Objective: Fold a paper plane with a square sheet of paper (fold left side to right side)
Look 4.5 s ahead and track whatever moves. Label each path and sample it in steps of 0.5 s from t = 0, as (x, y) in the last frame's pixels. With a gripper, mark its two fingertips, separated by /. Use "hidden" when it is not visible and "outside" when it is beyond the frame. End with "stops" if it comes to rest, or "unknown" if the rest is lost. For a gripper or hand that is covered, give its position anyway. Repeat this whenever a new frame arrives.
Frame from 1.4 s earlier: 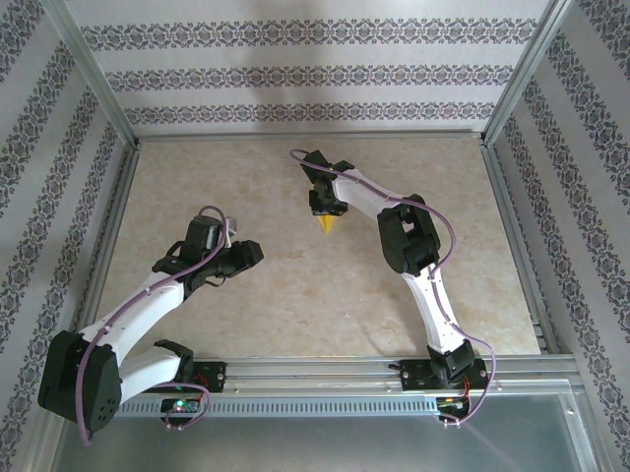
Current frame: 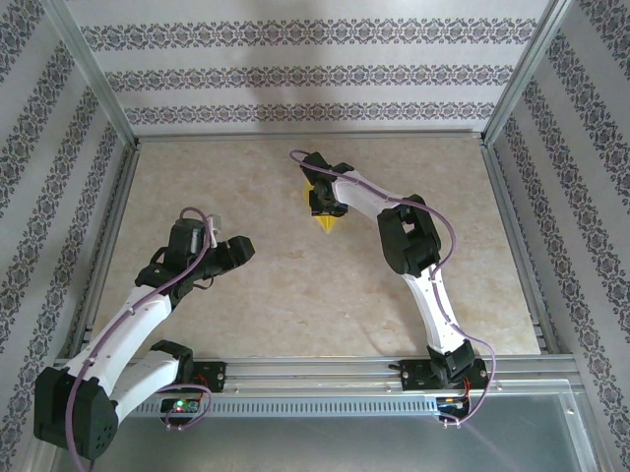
robot's left gripper: (235, 256)/(252, 248) (233, 257)/(251, 249) (229, 257)/(251, 247) (216, 253)/(243, 240) (202, 249)/(231, 236) (183, 244)/(215, 233) (177, 245)/(211, 233) (176, 245)/(211, 234) (167, 239)/(204, 230) (161, 240)/(198, 235)
robot's right gripper: (322, 211)/(335, 211) (321, 211)/(335, 211) (318, 206)/(335, 205) (328, 202)/(355, 200) (379, 213)/(417, 214) (421, 225)/(458, 231) (426, 232)/(464, 239) (426, 232)/(460, 240) (410, 221)/(442, 223) (410, 212)/(443, 214)

